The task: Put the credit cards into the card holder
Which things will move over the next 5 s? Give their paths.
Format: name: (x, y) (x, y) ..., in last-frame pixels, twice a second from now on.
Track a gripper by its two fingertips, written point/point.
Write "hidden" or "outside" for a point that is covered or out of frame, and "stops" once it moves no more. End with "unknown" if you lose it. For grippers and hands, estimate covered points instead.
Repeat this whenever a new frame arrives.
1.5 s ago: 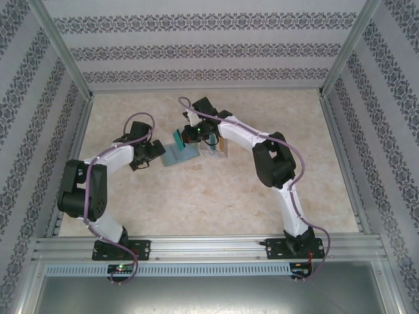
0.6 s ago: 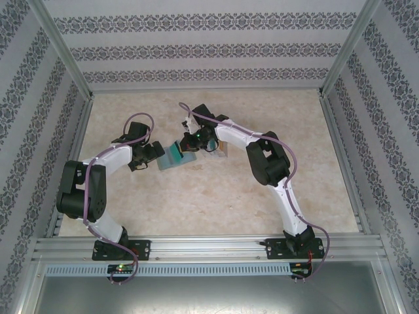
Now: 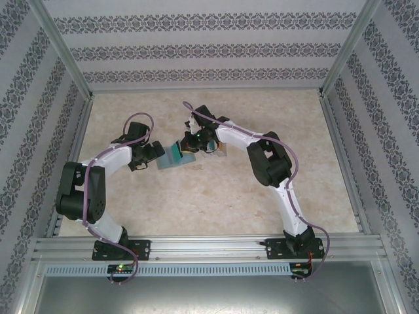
teal credit card: (176, 152) (173, 153) (171, 154) (172, 154) (175, 152) (170, 153) (167, 156) (175, 157) (195, 152) (219, 145) (217, 139)
clear plastic card stand: (213, 144) (213, 144) (213, 144) (213, 144) (213, 144) (211, 145) (209, 148) (208, 150) (218, 146) (233, 140) (243, 135)
robot's left gripper: (139, 164)/(159, 154) (140, 164)/(159, 154) (130, 170)/(148, 157) (130, 171)/(147, 157) (132, 171)/(149, 158) (136, 170)/(152, 157) stops
robot's right gripper: (182, 151)/(182, 151) (178, 154)/(178, 154) (176, 154)/(176, 154) (177, 154)/(177, 154) (180, 152)/(180, 152) (173, 154)/(173, 154) (174, 156)/(174, 156) (175, 158)/(175, 158) (198, 152)/(198, 152) (218, 145)/(218, 145) (219, 138)/(219, 138)

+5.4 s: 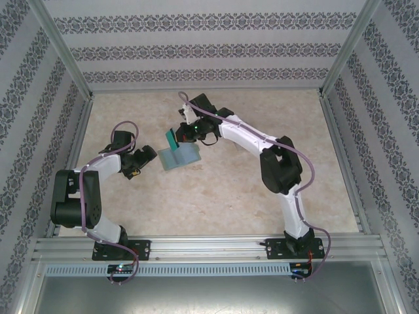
teal credit card: (172, 139) (179, 148) (180, 150) (177, 154) (173, 156) (170, 157) (169, 159) (171, 160) (168, 162) (164, 163) (162, 163)
blue-green card holder wallet: (179, 156) (180, 156) (179, 157) (176, 159) (173, 161) (171, 162) stops
robot's left gripper: (138, 171)/(153, 157) (143, 170)/(157, 157) (146, 169)/(161, 156) (150, 168)/(163, 156) stops
robot's right gripper: (178, 140)/(178, 140) (184, 148)/(184, 148) (188, 153)/(188, 153) (183, 153)/(183, 153) (180, 157)/(180, 157) (174, 158)/(174, 158) (176, 161)/(176, 161) (177, 161)/(177, 161) (174, 162)/(174, 162) (171, 163)/(171, 163) (168, 164)/(169, 164)

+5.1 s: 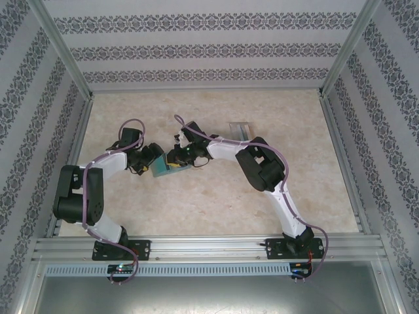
robot's left gripper: (148, 166)/(161, 155) (143, 162)/(160, 150) (149, 168)/(169, 159) (148, 170)/(170, 165) (150, 170)/(166, 166) (147, 170)/(165, 166) (146, 160)/(167, 156) (118, 154)/(139, 143) (128, 167)/(146, 154) (122, 171)/(137, 155) (121, 171)/(136, 154)
robot's right gripper: (167, 163)/(170, 164) (170, 157)/(174, 158) (179, 140)/(197, 142) (181, 137)/(198, 138) (182, 135)/(197, 137) (186, 136)/(200, 139) (182, 149)/(200, 150) (167, 165)/(187, 160) (164, 166)/(185, 161) (162, 169)/(182, 164) (161, 170)/(181, 165)

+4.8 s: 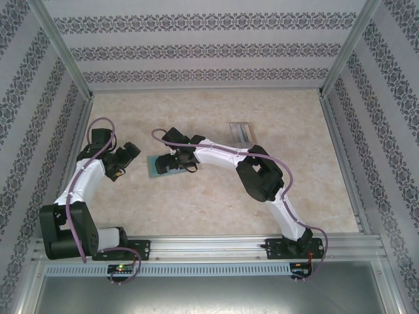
robot's right gripper: (162, 170)/(182, 165) (158, 170)/(178, 165) (152, 169)/(171, 164) (147, 172)/(165, 167) (141, 170)/(158, 165) (133, 167)/(150, 164) (141, 168)/(158, 163) (163, 156)/(181, 157) (160, 160)/(178, 163) stops

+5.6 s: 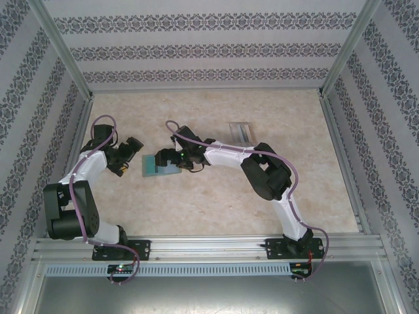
robot's left gripper: (127, 167)/(140, 149) (127, 167)/(140, 149) (128, 166)/(141, 148) (129, 166)/(141, 149) (129, 166)/(141, 149) (129, 166)/(141, 149) (129, 166)/(141, 149) (129, 166)/(141, 149) (129, 167)/(142, 149) (115, 165)/(130, 147) (108, 171)/(123, 153)
robot's right gripper: (158, 164)/(176, 166) (150, 163)/(167, 165) (157, 160)/(176, 160) (160, 164)/(179, 164) (159, 167)/(178, 167) (158, 167)/(177, 167) (157, 166)/(176, 166) (155, 166)/(173, 167) (146, 163)/(163, 164) (137, 159)/(153, 160) (140, 162)/(155, 164)

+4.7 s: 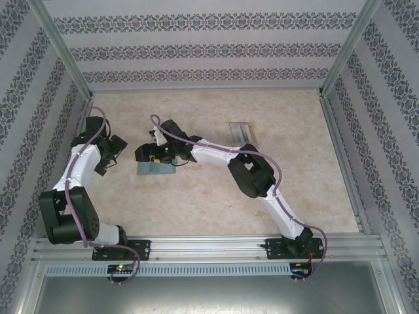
blue-green card holder wallet: (156, 163) (156, 163) (156, 163) (160, 162) (168, 161) stops
robot's left gripper: (105, 167)/(120, 149) (111, 168)/(126, 150) (138, 163)/(156, 152) (144, 167)/(162, 156) (158, 167)/(175, 157) (140, 159)/(161, 149) (130, 159)/(152, 150) (129, 159)/(151, 151) (129, 161)/(151, 153) stops
robot's right gripper: (136, 159)/(152, 161) (155, 152)/(170, 153) (238, 122)/(258, 129) (253, 124)/(270, 134) (252, 125)/(268, 134) (238, 128)/(253, 131) (230, 132)/(244, 134) (227, 133)/(244, 136) (228, 129)/(239, 131) (226, 131)/(239, 133) (223, 133)/(237, 134)

